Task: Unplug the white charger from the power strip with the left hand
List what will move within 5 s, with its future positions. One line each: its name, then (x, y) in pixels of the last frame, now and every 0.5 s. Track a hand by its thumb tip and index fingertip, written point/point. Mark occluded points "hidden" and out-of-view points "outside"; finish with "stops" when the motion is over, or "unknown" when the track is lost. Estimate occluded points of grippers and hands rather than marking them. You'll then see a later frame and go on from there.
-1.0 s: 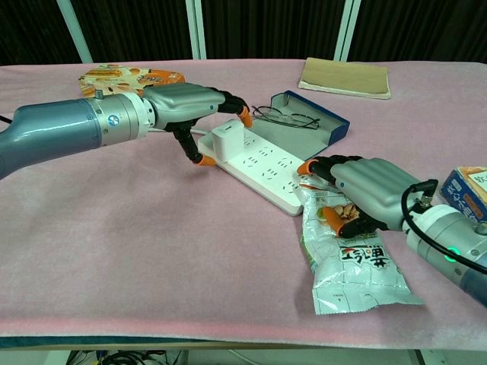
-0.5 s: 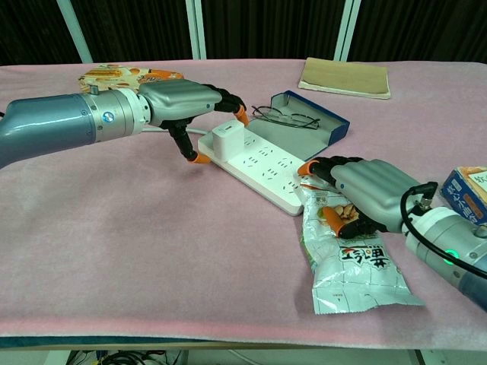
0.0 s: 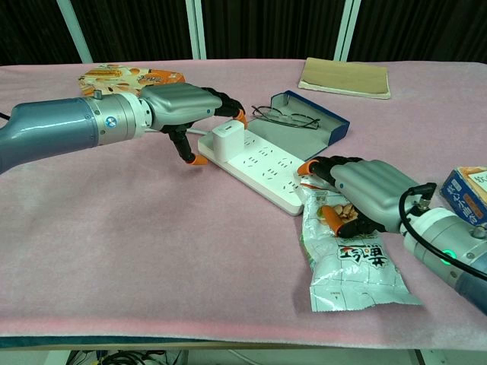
white charger: (228, 141) (229, 141) (229, 141) (229, 141) (229, 141) (229, 141) (231, 138) (234, 133) (238, 129) (253, 106) (247, 115)
white power strip: (261, 167) (262, 167) (262, 167) (263, 167) (263, 167) (263, 167) (264, 165) (265, 162) (266, 159) (270, 145) (267, 151)
left robot hand: (206, 162)/(245, 128) (212, 163)/(250, 132) (214, 163)/(249, 136) (219, 163)/(251, 140) (220, 162)/(250, 141) (219, 162)/(249, 142) (221, 159)/(248, 142) (224, 153)/(250, 137) (228, 147)/(253, 132) (237, 124)/(266, 87) (234, 135)/(258, 96)
right robot hand: (324, 207)/(298, 173) (326, 205)/(300, 172) (328, 202)/(301, 172) (329, 201)/(302, 172) (330, 201)/(304, 171) (330, 201)/(304, 171) (331, 201)/(304, 171) (333, 200)/(305, 171) stops

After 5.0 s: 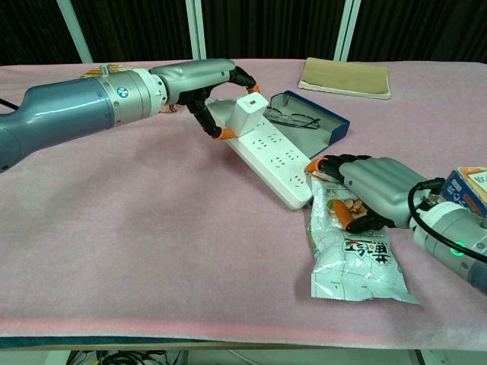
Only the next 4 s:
white charger: (247, 115) (250, 112) (256, 94) (226, 86) (153, 97) (137, 141) (142, 177) (143, 184) (143, 184)
white power strip: (267, 151) (268, 151) (257, 169) stops
left robot hand: (234, 135)/(258, 96) (238, 133)/(259, 92) (243, 118)/(264, 73) (213, 112)/(235, 63) (141, 123)/(165, 75) (121, 160)/(150, 125) (118, 181)/(171, 134) (42, 129)/(96, 60) outside
right robot hand: (336, 201)/(306, 170) (335, 199)/(305, 170) (331, 202)/(299, 175) (334, 201)/(307, 166) (343, 200)/(322, 147) (368, 154)/(350, 93) (392, 130)/(377, 66) outside outside

